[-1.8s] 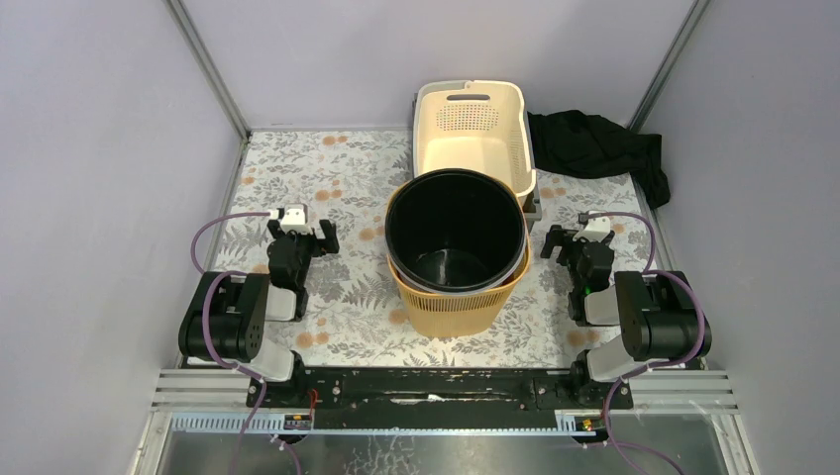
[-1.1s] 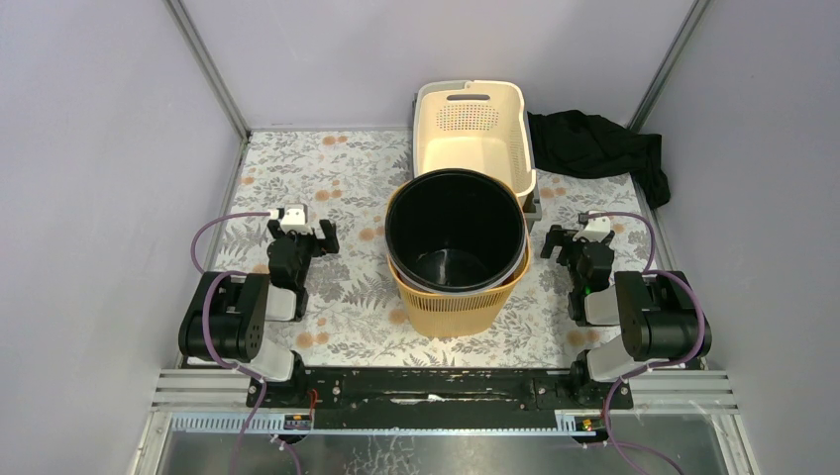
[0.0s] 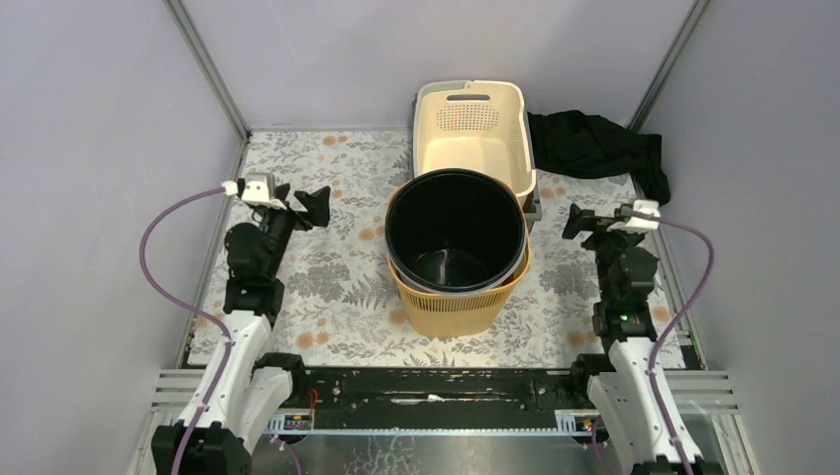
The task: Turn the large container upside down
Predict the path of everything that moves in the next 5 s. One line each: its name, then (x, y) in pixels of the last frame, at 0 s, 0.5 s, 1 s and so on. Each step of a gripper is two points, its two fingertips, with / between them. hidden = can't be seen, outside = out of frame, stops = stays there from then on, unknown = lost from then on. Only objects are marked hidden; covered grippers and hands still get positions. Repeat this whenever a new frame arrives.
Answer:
yellow basket with nested buckets: (458, 252) (458, 252) (458, 252) (458, 252) (458, 252) (458, 252) (454, 252) (438, 253) (414, 252) (378, 247) (356, 243)
robot's left gripper: (294, 181)/(332, 185) (286, 170)/(319, 171) (282, 191)/(310, 184) (295, 186)/(323, 177) (325, 177)/(351, 173) (338, 193)/(366, 188) (323, 217)/(351, 215) (323, 226)/(351, 223) (325, 229)/(353, 223) (298, 215)/(331, 210) (292, 223)/(327, 216)
robot's right gripper: (574, 203)/(615, 209) (585, 181)/(625, 186) (537, 199)/(557, 196) (528, 180)/(517, 182) (520, 164)/(513, 175) (529, 201)/(560, 216) (515, 266)/(541, 283) (494, 284)/(509, 304) (468, 290)/(483, 309) (437, 277)/(454, 295) (414, 261)/(431, 279)

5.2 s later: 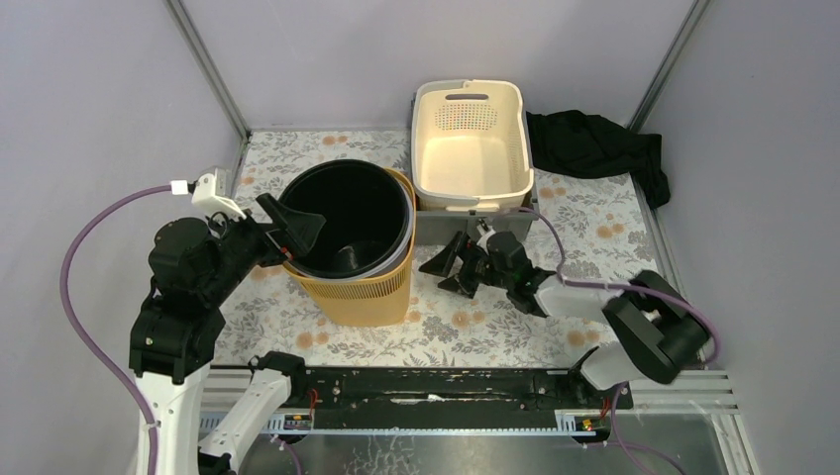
yellow basket with nested buckets: (349, 241) (349, 241) (345, 238) (323, 207) (296, 165) (289, 154) stops
robot's left gripper: (291, 224)/(326, 217) (287, 210)/(323, 205) (280, 212)/(316, 210) (282, 215)/(318, 212) (287, 218)/(322, 215) (295, 226)/(330, 220) (314, 221)/(347, 213) (334, 238)/(368, 232) (339, 244)/(376, 239) stops
robot's right gripper: (421, 267)/(438, 283) (401, 341)/(426, 322) (386, 335)/(415, 310) (362, 292)/(393, 273) (329, 243)/(361, 232) (342, 235)/(372, 223) (362, 193)/(396, 175) (411, 186)/(443, 175) (418, 186)/(441, 177) (423, 188)/(441, 181) (432, 187)/(436, 185)

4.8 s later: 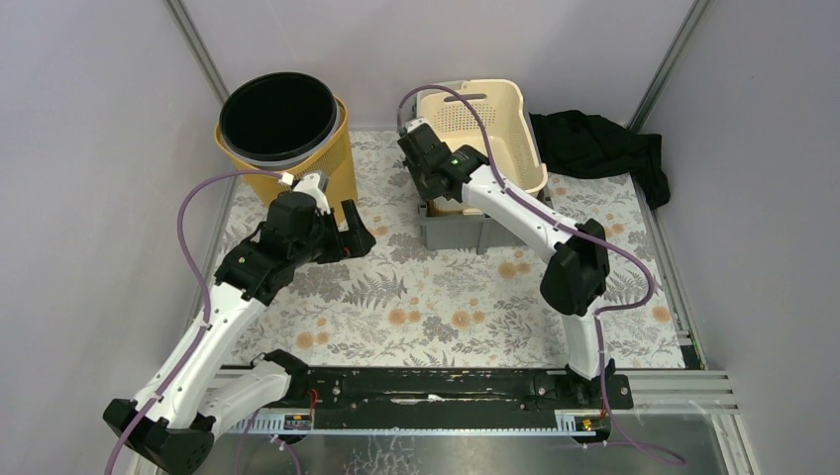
cream perforated laundry basket: (480, 148) (491, 148) (502, 147) (515, 142) (526, 135) (514, 161) (507, 170) (505, 165) stops
grey plastic crate: (482, 181) (490, 183) (499, 185) (505, 186) stops
robot's left gripper: (341, 244)/(377, 239) (341, 244)/(377, 240) (342, 244)/(378, 240) (342, 244)/(378, 239) (344, 244)/(380, 240) (342, 244)/(378, 239) (331, 235)/(368, 229) (324, 237)/(361, 232) (305, 249)/(341, 243) (312, 256)/(349, 248) (330, 251)/(368, 243)
robot's right gripper: (430, 188)/(436, 186) (437, 184)/(441, 182) (447, 167)/(453, 164) (472, 135)/(479, 133) (486, 122)/(495, 120) (459, 125)/(467, 121) (477, 98)/(477, 98) (465, 127)/(474, 123) (444, 145)/(477, 129) (443, 163)/(483, 144) (465, 164)/(495, 157)

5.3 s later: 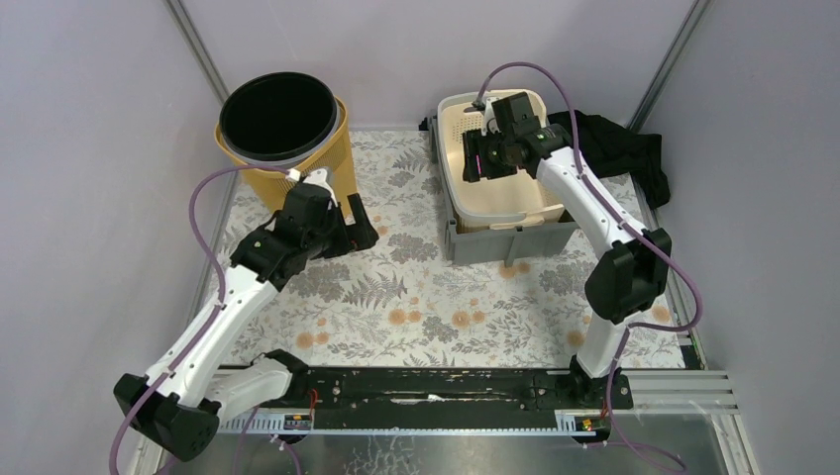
cream perforated laundry basket: (504, 160) (504, 160) (504, 160) (504, 160) (504, 160) (504, 159) (504, 158) (506, 157) (508, 156) (516, 144) (523, 120)
robot's left gripper: (343, 242)/(380, 234) (358, 232)/(394, 225) (387, 217)/(421, 211) (394, 215)/(427, 211) (384, 216)/(418, 213) (380, 221)/(415, 218) (376, 222)/(411, 218) (376, 222)/(411, 218) (374, 223)/(410, 220) (373, 221)/(409, 218) (370, 211)/(406, 208)
robot's right gripper: (464, 177)/(487, 173) (497, 150)/(522, 149) (530, 172)/(561, 173) (498, 179)/(528, 175) (463, 212)/(487, 196) (457, 212)/(474, 202) (459, 210)/(475, 201) (462, 216)/(475, 208) (466, 208)/(472, 204) (473, 175)/(481, 171) (496, 151)/(507, 147)

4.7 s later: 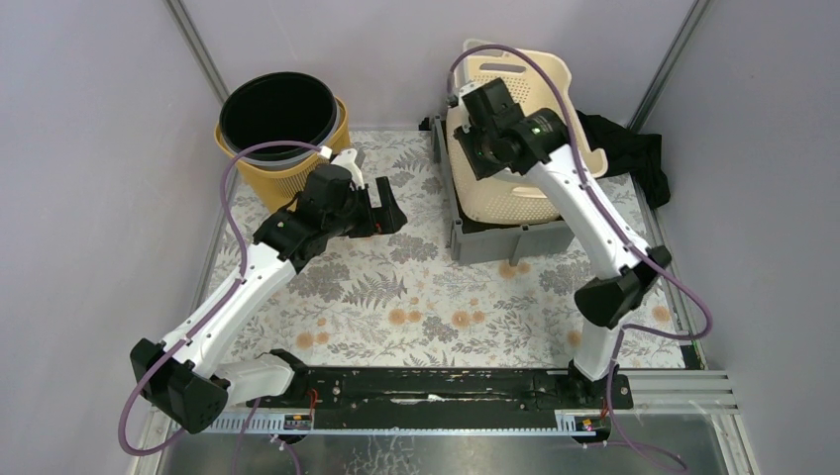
cream perforated laundry basket: (521, 136) (524, 109) (454, 153) (415, 193) (411, 221) (369, 302) (350, 289) (344, 275) (343, 263) (350, 259) (356, 255)
robot's left gripper: (373, 221)/(409, 218) (366, 206)/(402, 202) (320, 186)/(360, 179) (293, 191)/(335, 183) (283, 199)/(326, 191) (261, 205)/(303, 196) (276, 233)/(316, 224) (288, 240)/(329, 231) (303, 240)/(343, 232) (311, 230)/(349, 223) (312, 231)/(351, 224)
robot's right gripper: (478, 167)/(487, 163) (497, 153)/(507, 148) (454, 191)/(462, 185) (434, 254)/(439, 245) (417, 311)/(420, 300) (395, 342)/(398, 329) (377, 346)/(380, 333) (374, 321)/(383, 298) (382, 303)/(404, 267) (418, 250)/(449, 223) (422, 287)/(441, 255)

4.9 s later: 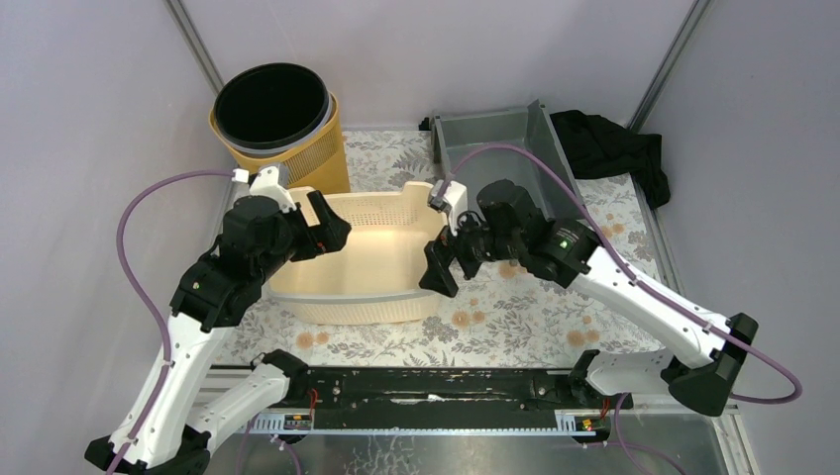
grey plastic crate: (509, 185) (509, 185) (509, 185) (509, 185) (508, 181) (505, 179) (505, 178) (505, 178) (505, 178) (524, 178) (549, 178)
robot's right gripper: (421, 283)/(441, 252) (424, 294)/(441, 261) (424, 281)/(446, 251) (456, 239)/(489, 228) (468, 244)/(503, 239) (465, 226)/(499, 220) (433, 233)/(466, 217) (452, 181)/(485, 174) (432, 173)/(462, 167) (453, 179)/(460, 178) (494, 191)/(501, 191)

